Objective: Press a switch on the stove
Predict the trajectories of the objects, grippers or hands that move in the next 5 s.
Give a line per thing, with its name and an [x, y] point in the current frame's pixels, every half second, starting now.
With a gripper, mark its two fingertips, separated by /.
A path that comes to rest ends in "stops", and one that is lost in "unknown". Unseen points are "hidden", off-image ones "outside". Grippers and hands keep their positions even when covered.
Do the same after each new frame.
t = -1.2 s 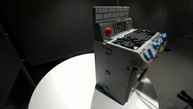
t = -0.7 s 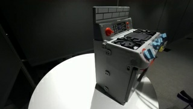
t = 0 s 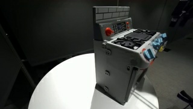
black robot gripper: [172, 26]/[181, 25] [157, 26]/[168, 25] [143, 25]/[154, 24] [136, 25]/[147, 23] [131, 24]/[141, 23] [129, 24]/[139, 22] [130, 23]/[141, 22] [138, 23]/[149, 22] [152, 23]/[162, 21] [168, 23]/[177, 22] [182, 23]/[191, 22]

